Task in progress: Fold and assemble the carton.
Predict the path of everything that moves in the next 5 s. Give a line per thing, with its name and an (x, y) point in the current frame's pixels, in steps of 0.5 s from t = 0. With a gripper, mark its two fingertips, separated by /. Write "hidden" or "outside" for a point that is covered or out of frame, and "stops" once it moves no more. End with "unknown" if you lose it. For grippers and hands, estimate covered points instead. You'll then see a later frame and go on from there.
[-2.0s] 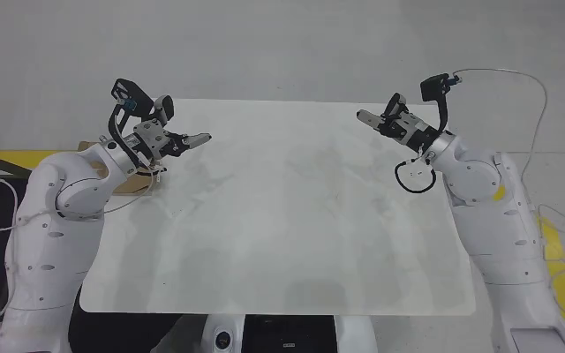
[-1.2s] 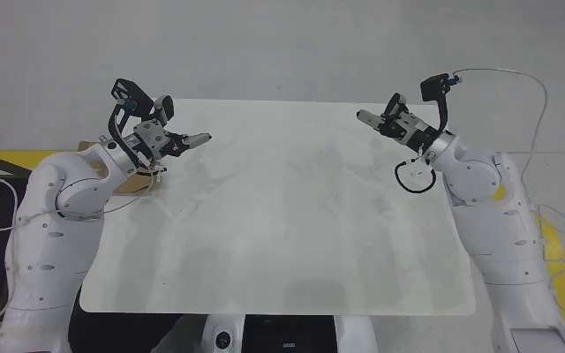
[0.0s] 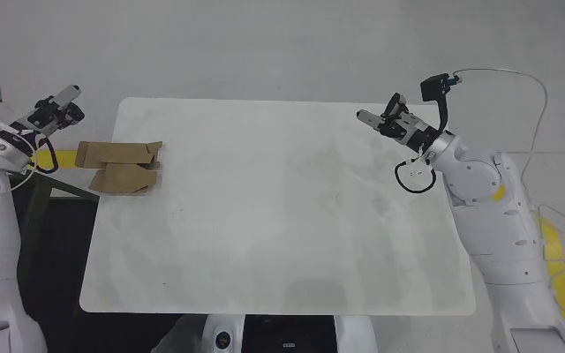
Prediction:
brown cardboard carton: (121, 166) (121, 166) (121, 166) (121, 166) (125, 153) (147, 125) (198, 97) (249, 70) (283, 112) (280, 157) (282, 173)
robot's left gripper: (76, 106)/(76, 87) (41, 124)/(50, 96) (51, 154)/(72, 125) (73, 163)/(93, 137) (88, 137)/(88, 137) (89, 90)/(88, 90) (131, 28)/(131, 28) (212, 24)/(212, 24) (259, 61)/(259, 61) (269, 104)/(269, 104) (273, 126)/(273, 126)

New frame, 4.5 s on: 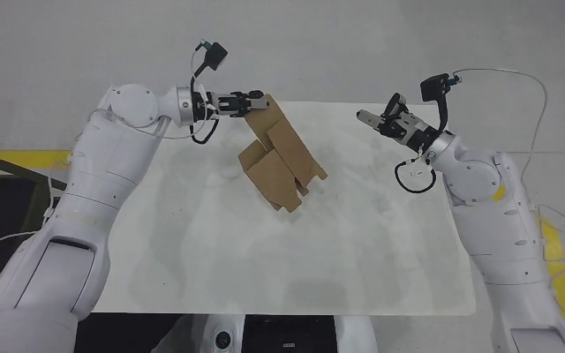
brown cardboard carton: (280, 157) (282, 173) (285, 188) (290, 189) (291, 185) (290, 181) (296, 165) (303, 111) (306, 105) (308, 101) (306, 101)
robot's left gripper: (269, 104)/(269, 104) (273, 126)/(273, 126) (287, 132)/(287, 133) (294, 133)/(294, 133) (295, 132)/(295, 133) (295, 130)/(295, 130) (281, 103)/(284, 108) (262, 92)/(268, 90) (263, 109)/(268, 100) (273, 117)/(274, 105) (279, 109)/(279, 108)
robot's right gripper: (357, 116)/(384, 100) (354, 126)/(380, 106) (342, 150)/(346, 123) (317, 161)/(315, 135) (300, 179)/(297, 149) (290, 167)/(289, 166) (297, 153)/(297, 152) (315, 95)/(315, 94) (322, 84)/(322, 84) stops

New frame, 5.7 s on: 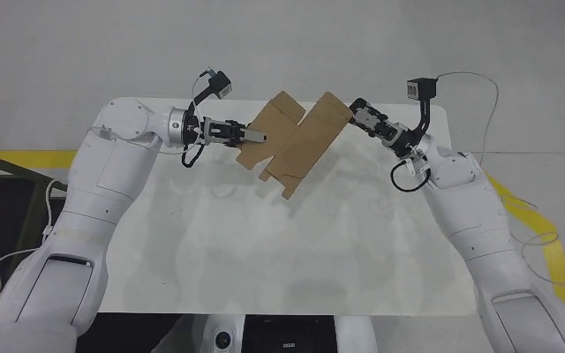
brown cardboard carton: (293, 141) (287, 161) (286, 178) (287, 180) (288, 180) (289, 181) (288, 184) (288, 187) (288, 191) stops
robot's left gripper: (267, 138)/(267, 138) (262, 155)/(262, 155) (264, 171)/(264, 171) (264, 173)/(264, 173) (264, 171)/(264, 171) (266, 174)/(266, 174) (268, 179)/(268, 179) stops
robot's right gripper: (356, 114)/(347, 105) (341, 156)/(338, 145) (335, 168)/(331, 159) (335, 169)/(331, 159) (333, 170)/(331, 157) (335, 172)/(330, 163) (329, 183)/(324, 174) (333, 179)/(328, 174) (334, 177)/(328, 177) (328, 184)/(320, 182) (336, 179)/(321, 178)

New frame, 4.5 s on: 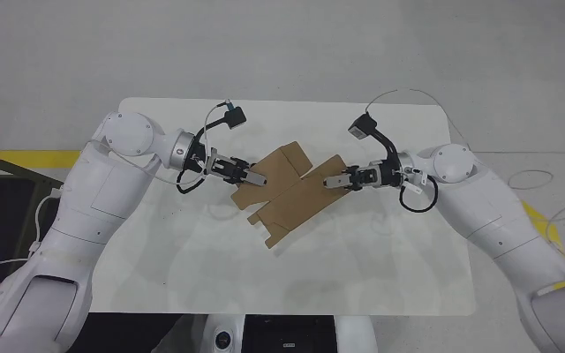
brown cardboard carton: (288, 192) (288, 193) (288, 194) (288, 196) (288, 196) (289, 192) (290, 187) (294, 178) (298, 168) (298, 161) (297, 161)
robot's left gripper: (267, 182)/(267, 182) (266, 183)/(266, 183) (267, 183)/(267, 183) (267, 183)/(267, 183) (267, 184)/(267, 184) (267, 185)/(267, 186) (254, 162)/(253, 154) (257, 148)/(259, 125) (263, 147)/(265, 122) stops
robot's right gripper: (328, 184)/(320, 182) (336, 179)/(321, 178) (336, 189)/(321, 189) (323, 198)/(314, 198) (315, 202)/(313, 202) (313, 204)/(313, 204) (315, 199)/(315, 199) (320, 183)/(320, 183) (322, 180)/(322, 180) (320, 175)/(320, 175) (319, 174)/(319, 174)

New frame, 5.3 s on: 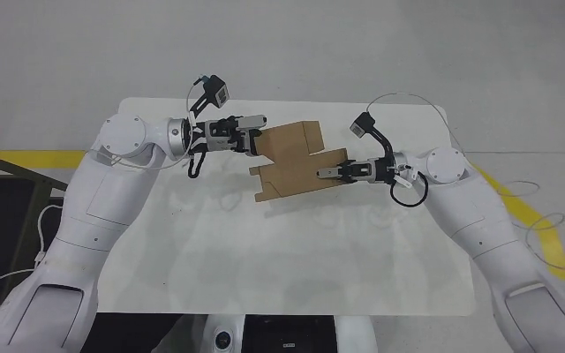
brown cardboard carton: (296, 161) (295, 160) (294, 159) (294, 159) (289, 162) (290, 167) (293, 172) (294, 171) (297, 169) stops
robot's left gripper: (264, 144)/(265, 119) (262, 144)/(266, 121) (269, 141)/(272, 136) (271, 143)/(271, 143) (268, 141)/(268, 141) (276, 153)/(276, 153) (277, 157)/(277, 157) stops
robot's right gripper: (316, 174)/(316, 174) (315, 173)/(315, 173) (315, 172)/(315, 172) (315, 171)/(315, 171) (339, 156)/(338, 156) (322, 162)/(315, 157) (315, 160)/(310, 157) (310, 159)/(304, 160) (306, 155)/(301, 157) (298, 156)/(294, 158) (294, 159)/(294, 159)

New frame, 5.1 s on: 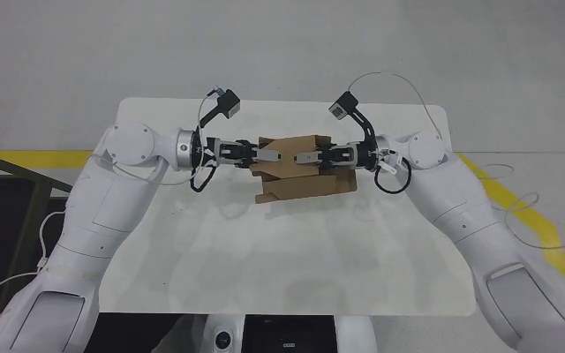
brown cardboard carton: (301, 169) (300, 171) (293, 173) (292, 170) (298, 165) (293, 174) (286, 179) (289, 165) (289, 148) (289, 132) (289, 119)
robot's left gripper: (278, 159)/(281, 157) (272, 159)/(271, 146) (279, 160)/(279, 147) (284, 160)/(287, 152) (267, 149)/(270, 138) (257, 138)/(264, 126) (264, 140)/(269, 128) (252, 129)/(255, 115) (260, 145)/(265, 136) (267, 151)/(271, 144) (272, 154)/(279, 146)
robot's right gripper: (294, 159)/(294, 159) (291, 162)/(291, 162) (282, 163)/(282, 163) (281, 161)/(281, 161) (290, 155)/(290, 155) (282, 166)/(282, 166) (273, 172)/(273, 172) (279, 159)/(279, 159) (284, 131)/(284, 131) (288, 117)/(287, 117) (281, 112)/(281, 113)

